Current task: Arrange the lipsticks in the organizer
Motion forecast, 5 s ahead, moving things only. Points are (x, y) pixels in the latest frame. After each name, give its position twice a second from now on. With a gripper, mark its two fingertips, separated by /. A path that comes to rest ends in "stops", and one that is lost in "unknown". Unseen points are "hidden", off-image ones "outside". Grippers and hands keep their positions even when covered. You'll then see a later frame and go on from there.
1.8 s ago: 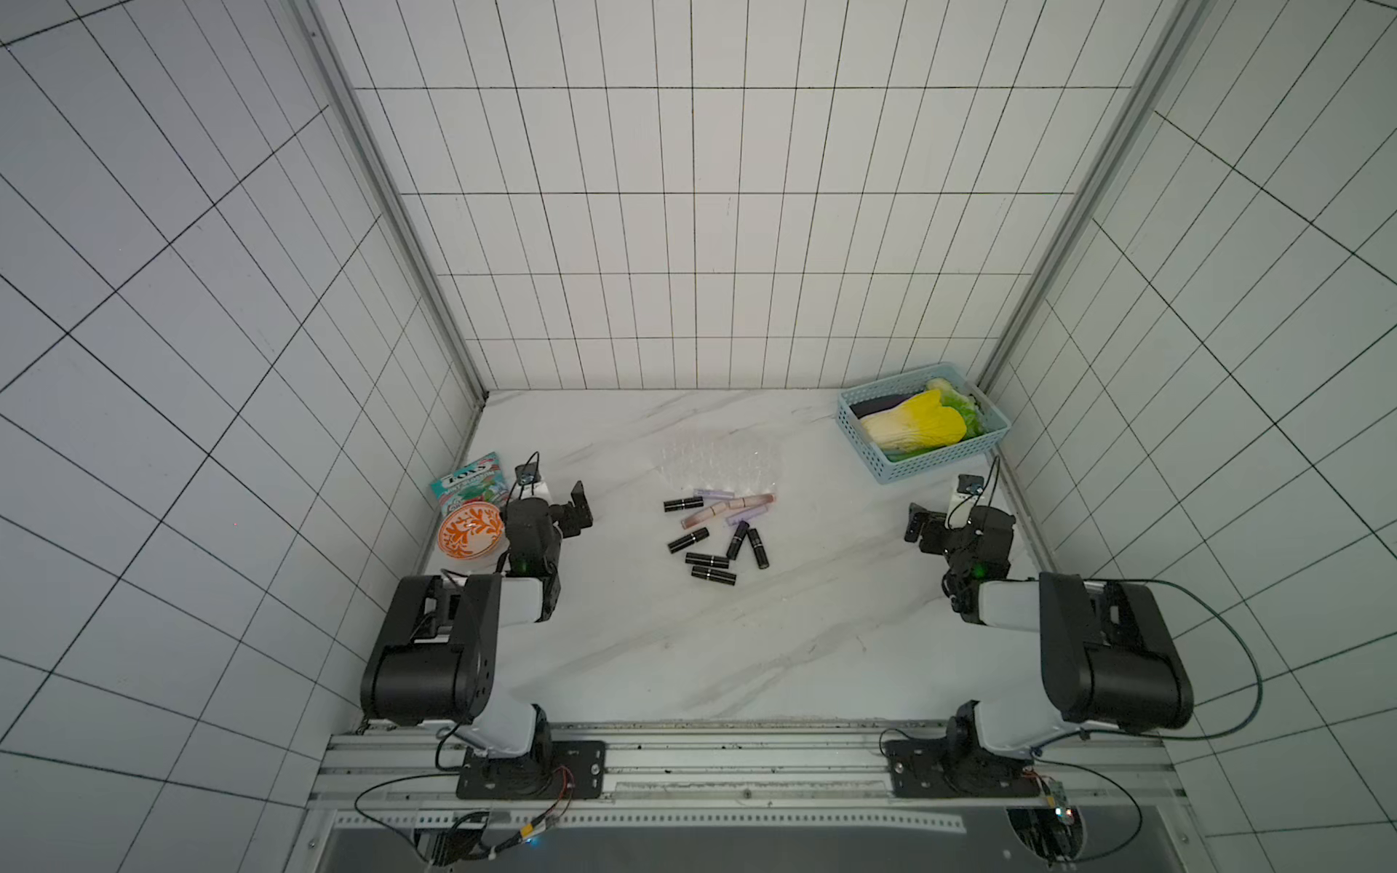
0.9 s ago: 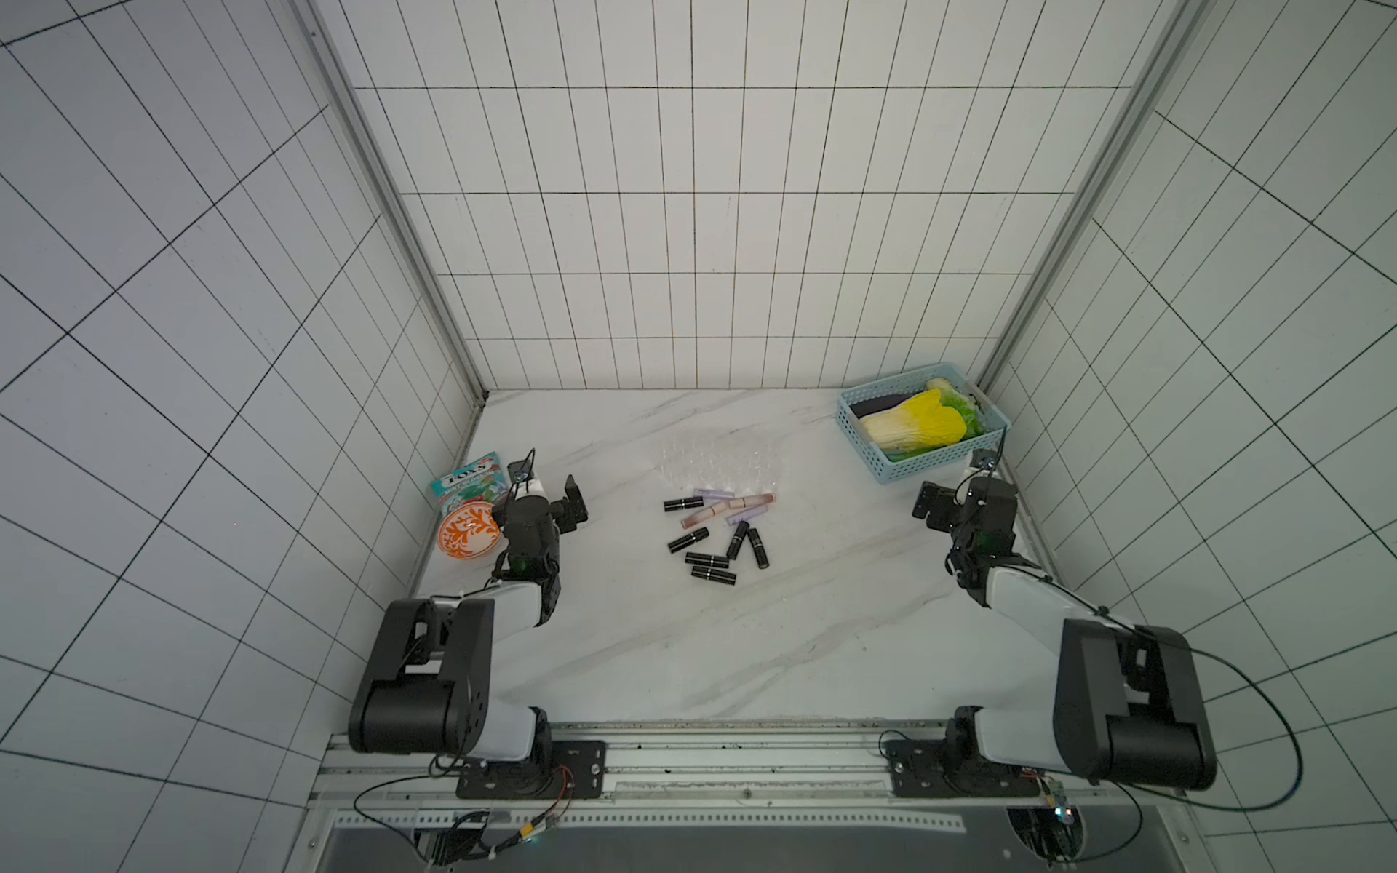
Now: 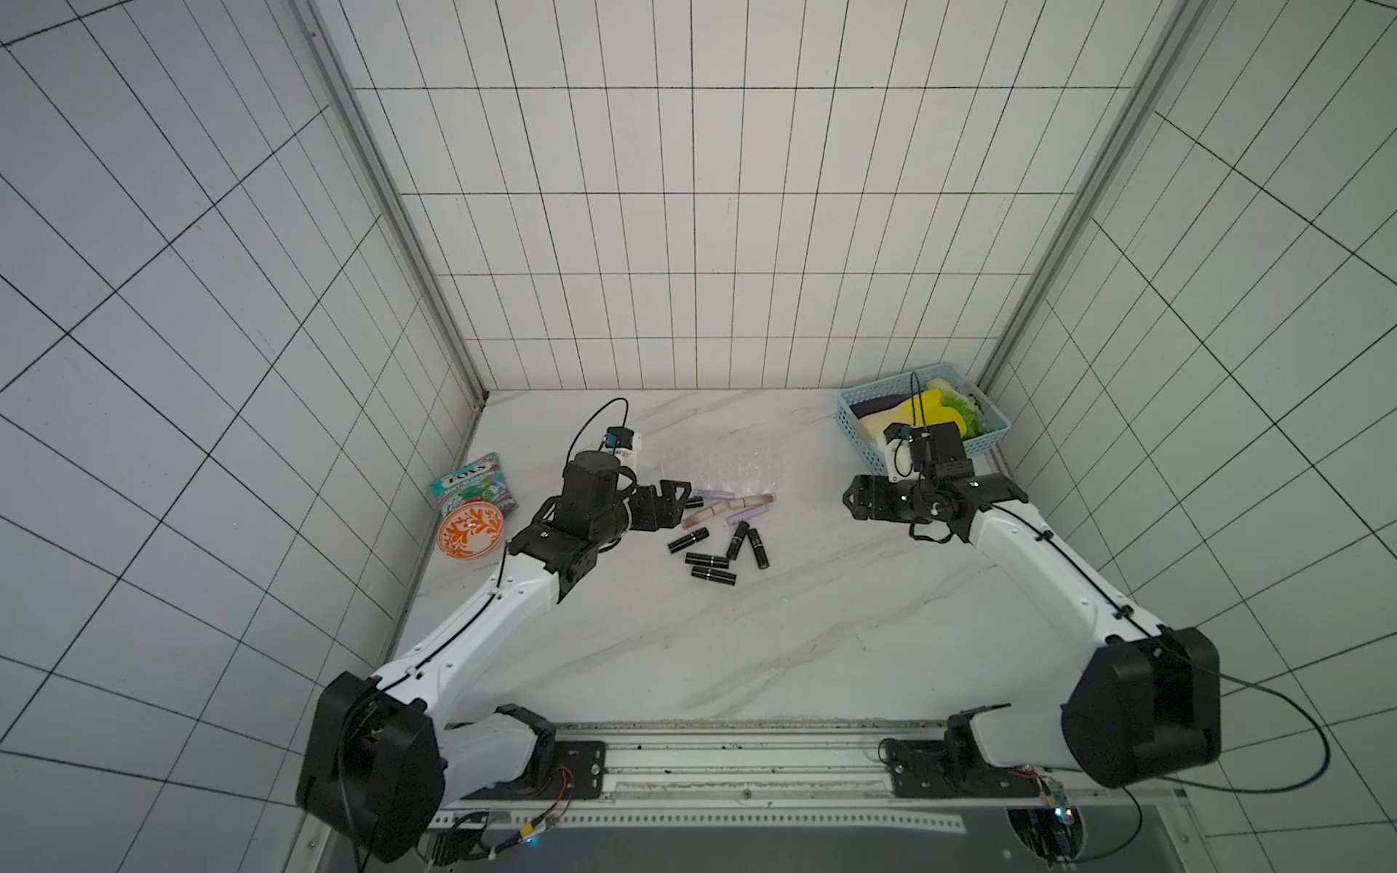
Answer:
black lipstick: (757, 548) (757, 548) (757, 548) (759, 548) (764, 549) (770, 550) (811, 504) (809, 475) (779, 476) (772, 477) (766, 485)
robot's left gripper: (639, 488)/(686, 489) (621, 502)/(665, 494) (601, 508)/(639, 495) (601, 507)/(639, 494) (602, 506)/(640, 494) (606, 506)/(642, 494) (643, 497)/(671, 492) (727, 492)/(738, 503) (760, 494)/(769, 509) (768, 495)/(773, 505) (772, 503)/(774, 507)
robot's right gripper: (842, 499)/(883, 503) (773, 549)/(804, 539) (754, 551)/(779, 540) (752, 543)/(776, 533) (754, 545)/(775, 536) (761, 545)/(775, 540) (800, 518)/(811, 516) (804, 444)/(811, 443) (776, 455)/(778, 452) (773, 457)/(775, 455) (766, 464)/(771, 460)

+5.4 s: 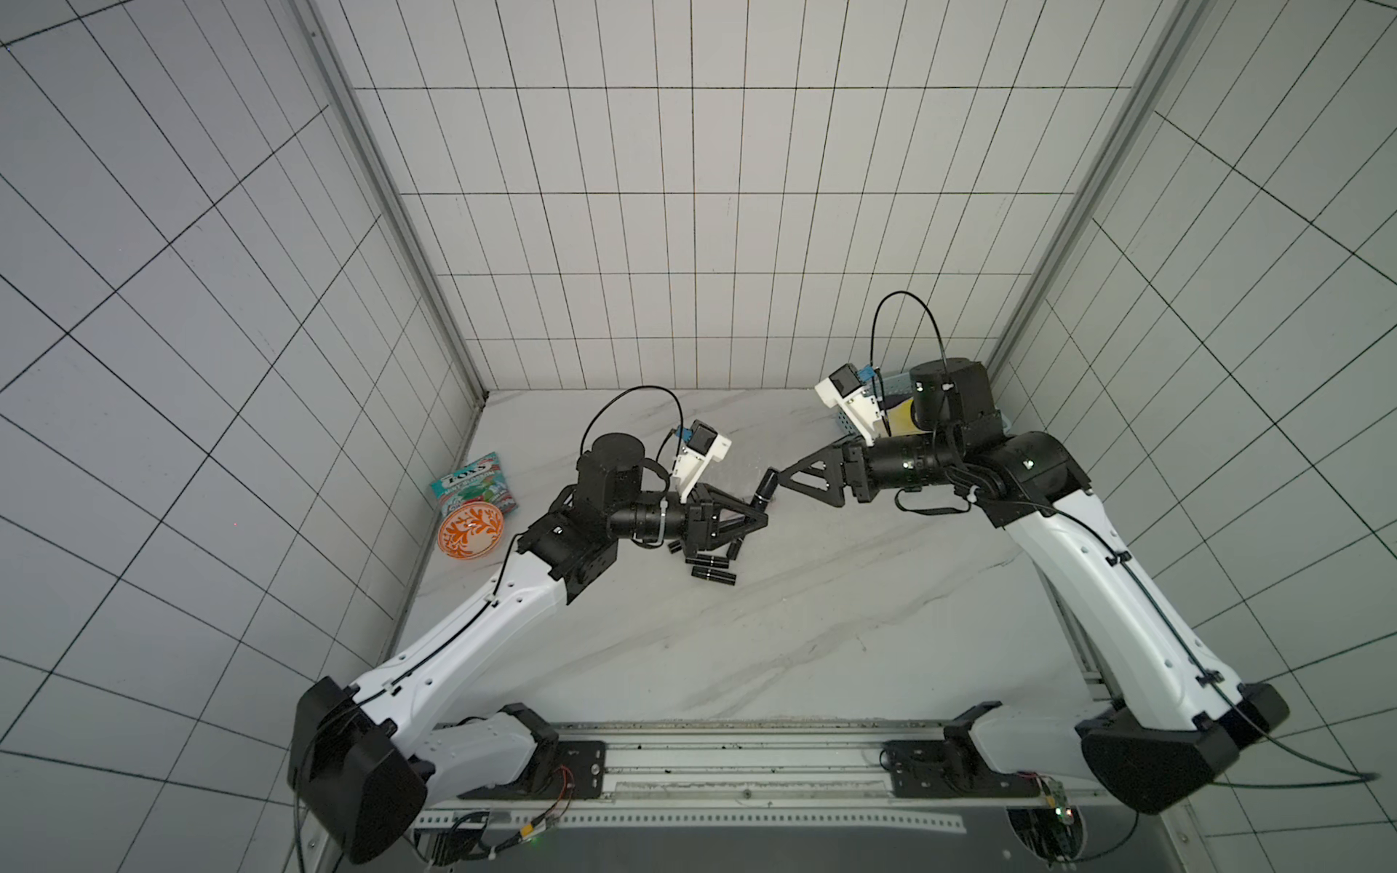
black lipstick: (762, 493) (760, 501) (760, 502) (760, 502) (764, 491) (771, 462) (778, 433) (771, 434) (758, 442) stops
robot's left gripper: (760, 515)/(764, 520) (756, 521)/(760, 526) (756, 522)/(760, 527) (756, 523)/(760, 528) (714, 492)/(752, 517) (638, 483)/(687, 490) (623, 476)/(672, 480) stops
robot's right gripper: (780, 477)/(799, 467) (770, 491)/(784, 483) (754, 487)/(763, 482) (755, 488)/(760, 486) (772, 466)/(780, 464) (797, 418)/(808, 415) (779, 415)/(789, 412) (768, 422)/(778, 420) (753, 427)/(763, 424) stops

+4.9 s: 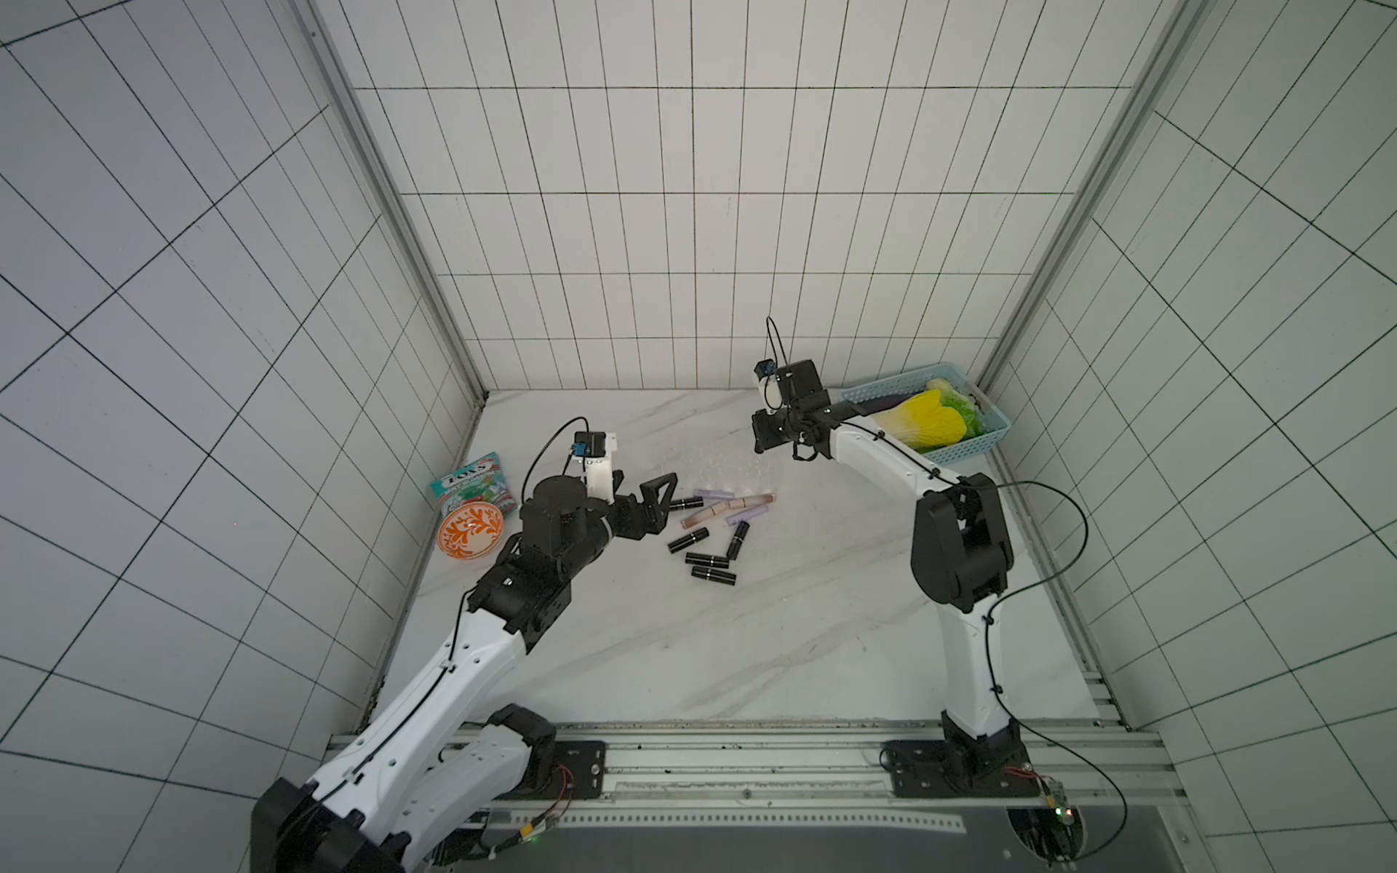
robot's left gripper: (622, 474)/(671, 479) (622, 474)/(671, 479) (622, 475)/(671, 479) (622, 497)/(668, 495) (683, 514)/(724, 520) (685, 531)/(727, 540) (621, 504)/(664, 504) stops
robot's right gripper: (757, 425)/(766, 422) (759, 433)/(768, 430) (751, 437)/(777, 429) (777, 464)/(802, 454) (794, 528)/(816, 522) (803, 523)/(826, 520) (765, 527)/(790, 519) (739, 533)/(764, 526) (733, 533)/(758, 526) (735, 539)/(758, 531) (749, 543)/(773, 536)

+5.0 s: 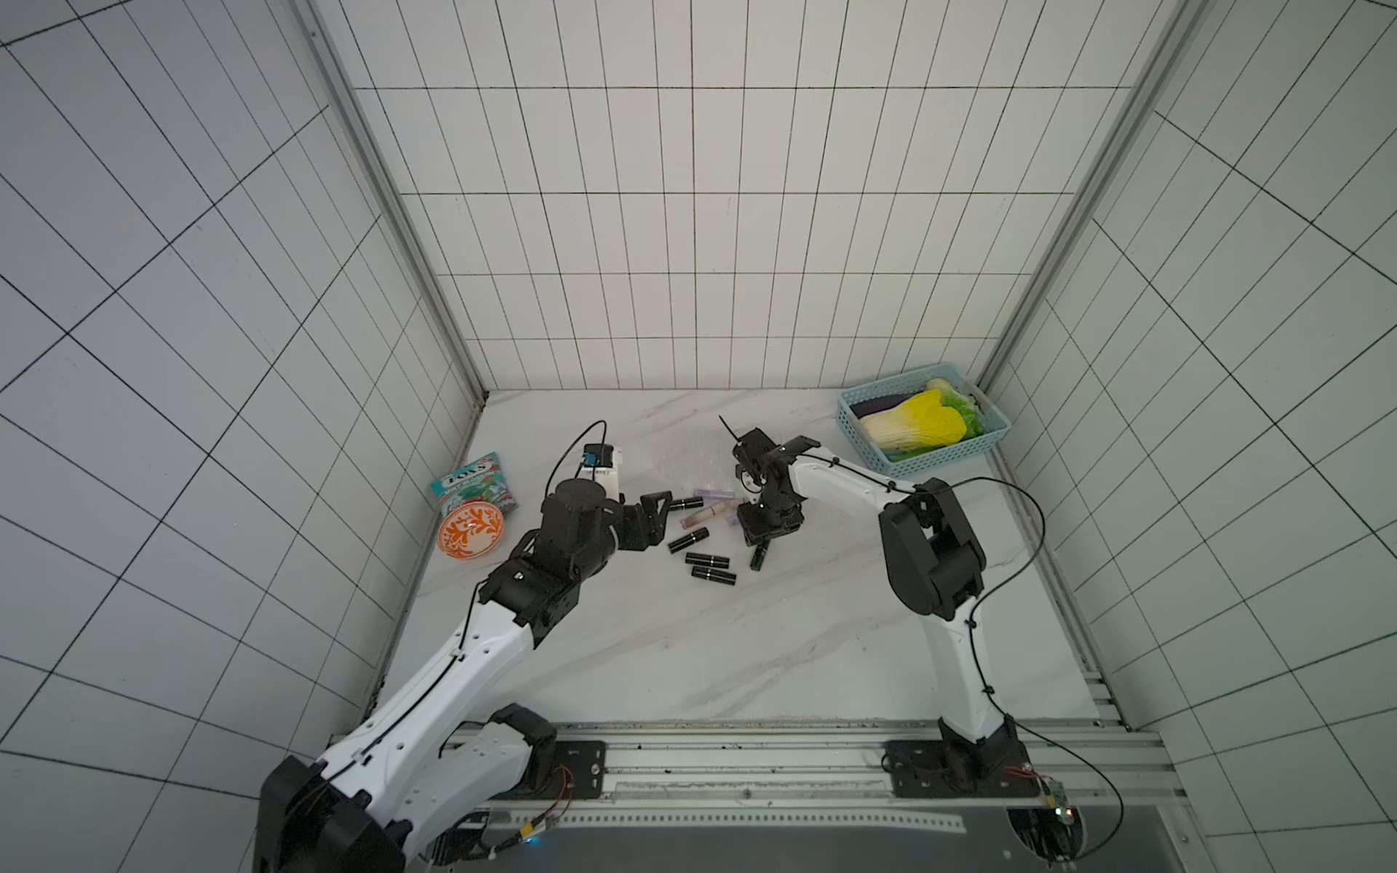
black lipstick: (762, 550) (777, 554) (782, 557) (787, 559) (792, 561) (780, 548) (771, 534) (773, 521) stops
robot's right gripper: (749, 543)/(773, 536) (766, 537)/(799, 525) (814, 563)/(851, 540) (816, 571)/(852, 548) (799, 575)/(833, 551) (781, 553)/(813, 527) (764, 544)/(794, 518) (758, 524)/(789, 501) (749, 510)/(781, 492) (746, 515)/(776, 499) (750, 522)/(779, 506)

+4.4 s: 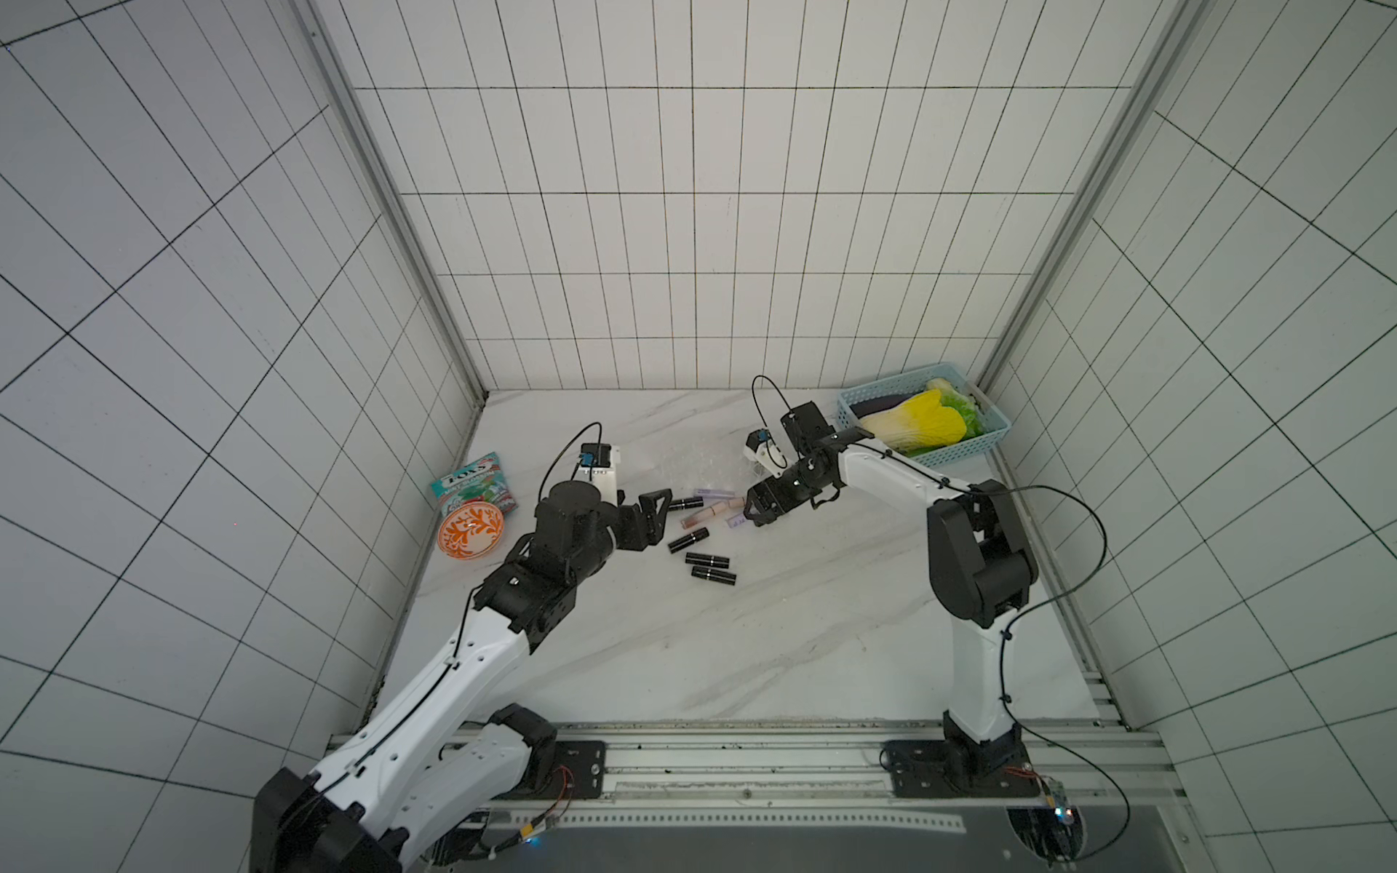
black lipstick: (773, 517) (775, 521) (777, 524) (781, 533) (787, 545) (790, 549) (790, 544) (790, 541) (786, 539) (784, 527) (762, 511)
robot's left gripper: (624, 494)/(666, 495) (624, 493)/(666, 494) (623, 493)/(666, 494) (623, 493)/(665, 495) (622, 492)/(665, 494) (623, 492)/(665, 494) (623, 493)/(665, 495) (624, 493)/(666, 495) (632, 495)/(670, 497) (647, 478)/(681, 472) (704, 486)/(719, 483)
robot's right gripper: (746, 514)/(776, 497) (749, 522)/(778, 506) (756, 527)/(786, 511) (764, 543)/(797, 523) (770, 559)/(806, 538) (782, 569)/(819, 542) (772, 550)/(809, 521) (776, 550)/(802, 531) (789, 551)/(797, 545) (789, 526)/(798, 521) (761, 533)/(767, 528)

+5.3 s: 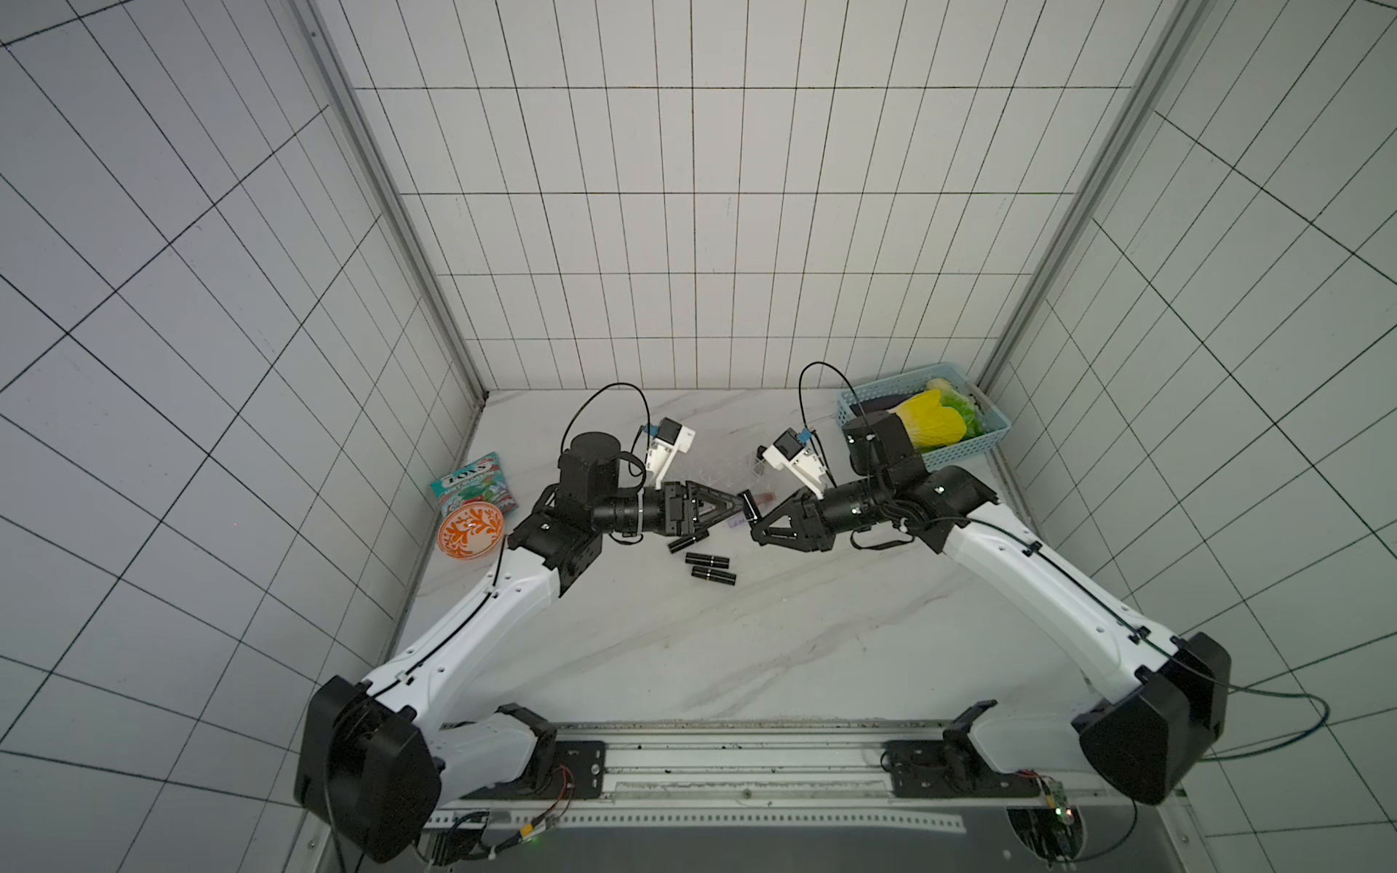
black lipstick: (751, 513) (746, 517) (742, 518) (739, 467) (738, 436) (740, 439) (740, 448) stops
robot's left gripper: (725, 506)/(740, 506) (736, 506)/(744, 507) (738, 503)/(742, 504) (726, 443)/(733, 445) (736, 409)/(743, 411) (739, 413)/(747, 415) (739, 428)/(746, 430) (740, 430)/(747, 432) (738, 431)/(748, 434) (718, 439)/(746, 446) (601, 465)/(631, 458)
robot's right gripper: (751, 536)/(755, 530) (743, 543)/(746, 537) (739, 546)/(748, 534) (797, 492)/(836, 478) (799, 490)/(842, 479) (802, 489)/(844, 479) (805, 492)/(848, 482) (805, 492)/(847, 482) (805, 492)/(846, 483) (801, 499)/(842, 489) (757, 531)/(793, 512)

